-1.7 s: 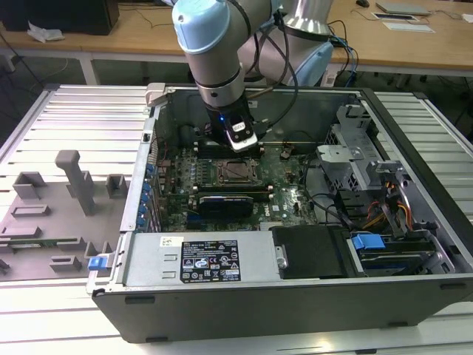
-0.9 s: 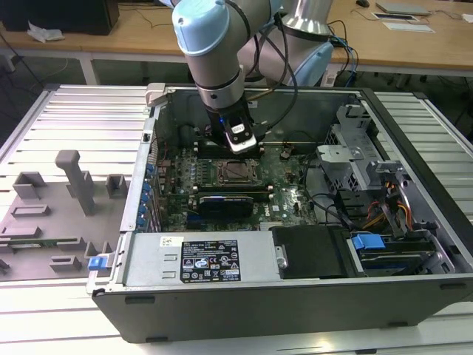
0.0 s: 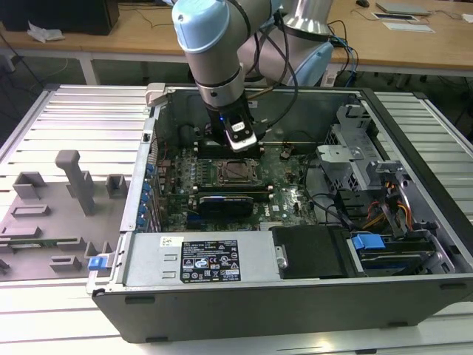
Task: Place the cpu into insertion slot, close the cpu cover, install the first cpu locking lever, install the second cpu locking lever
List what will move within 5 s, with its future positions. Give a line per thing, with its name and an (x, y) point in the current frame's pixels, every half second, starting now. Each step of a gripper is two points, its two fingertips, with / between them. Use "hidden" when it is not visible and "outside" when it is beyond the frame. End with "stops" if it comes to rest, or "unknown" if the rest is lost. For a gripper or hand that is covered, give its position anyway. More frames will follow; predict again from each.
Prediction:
gripper: (242, 156)/(242, 156) (243, 151)/(243, 151) (243, 152)/(243, 152) (242, 154)/(242, 154) (235, 156)/(235, 156) (234, 156)/(234, 156) (233, 160)/(233, 160) (234, 162)/(234, 162) (234, 164)/(233, 164) stops

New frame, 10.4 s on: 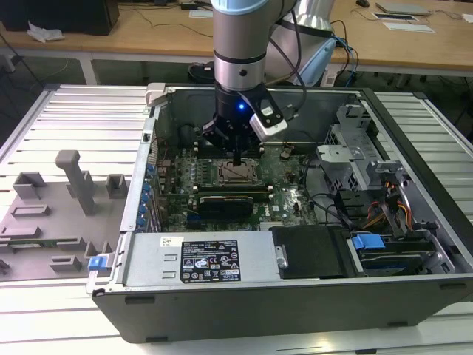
metal cpu locking lever: (241, 175) (241, 175) (240, 176) (239, 176) (238, 177) (237, 178) (237, 179) (236, 180) stops
gripper: (237, 163)/(236, 163) (237, 168)/(237, 168) (238, 172)/(237, 172) (237, 173)/(237, 173) (235, 173)/(235, 173) (233, 173)/(232, 173) (232, 173)/(232, 173) (231, 175)/(231, 175) (227, 177)/(227, 177) (226, 179)/(225, 179) (224, 180)/(223, 180)

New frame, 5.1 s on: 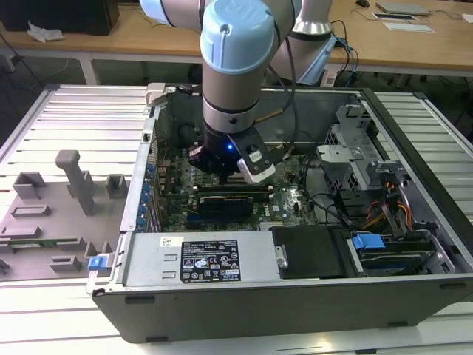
gripper: (223, 181)/(223, 181) (218, 182)/(218, 182) (216, 183)/(216, 183) (215, 183)/(215, 183) (215, 183)/(215, 183) (214, 183)/(214, 183) (214, 183)/(213, 183) (214, 184)/(213, 184) (214, 182)/(213, 182) (214, 181)/(213, 181) (214, 178)/(213, 178)

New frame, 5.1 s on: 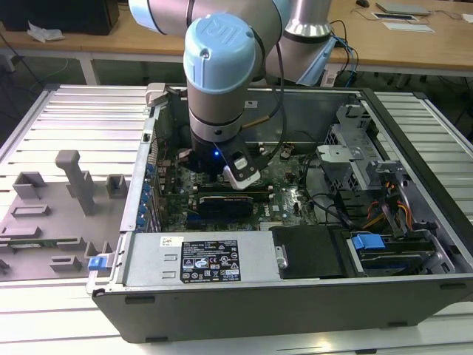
gripper: (214, 178)/(213, 178) (214, 180)/(213, 180) (214, 177)/(214, 177) (214, 173)/(214, 173) (216, 175)/(216, 175) (224, 176)/(224, 176) (231, 178)/(231, 178) (235, 174)/(234, 174) (239, 173)/(238, 173) (240, 168)/(239, 168) (240, 164)/(239, 164)

